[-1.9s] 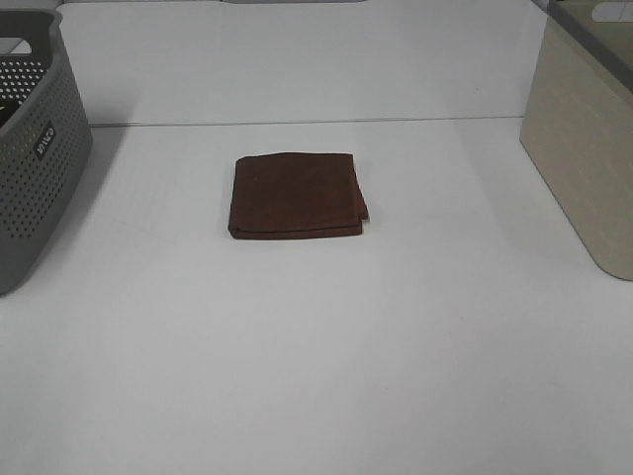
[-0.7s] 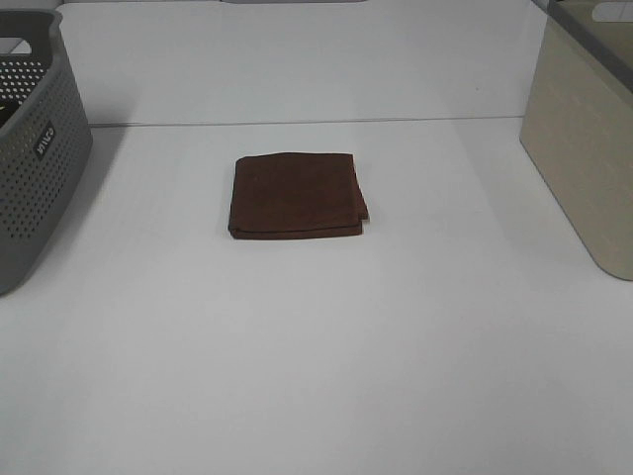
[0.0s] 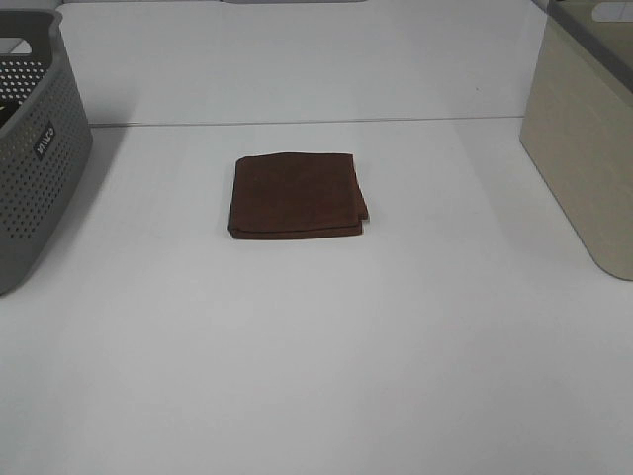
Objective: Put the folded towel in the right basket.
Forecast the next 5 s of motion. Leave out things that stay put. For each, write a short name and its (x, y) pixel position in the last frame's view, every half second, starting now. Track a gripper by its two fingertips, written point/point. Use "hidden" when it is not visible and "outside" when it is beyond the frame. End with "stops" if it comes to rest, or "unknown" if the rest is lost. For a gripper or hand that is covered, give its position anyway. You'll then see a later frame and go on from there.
black robot gripper: outside outside outside outside outside outside outside outside (370, 134)/(408, 150) (365, 156)/(401, 173) (347, 186)/(381, 201)

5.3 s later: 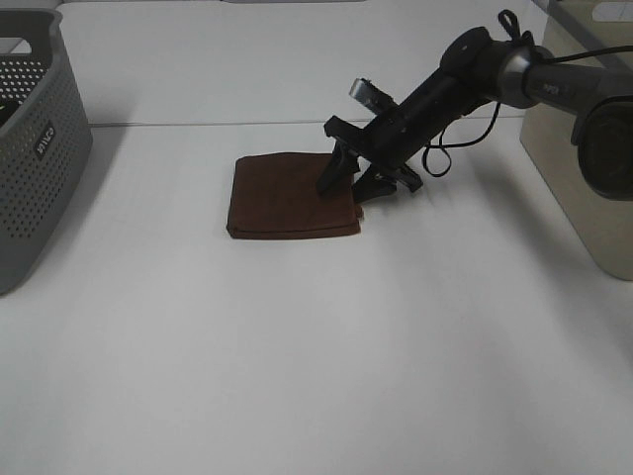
folded brown towel: (294, 196) (294, 188) (387, 103) (473, 27) (557, 8) hidden hidden hidden hidden hidden hidden
black robot gripper: (319, 193)/(355, 200) (329, 186)/(348, 186) (386, 82)/(394, 79) outside outside outside outside outside outside outside outside

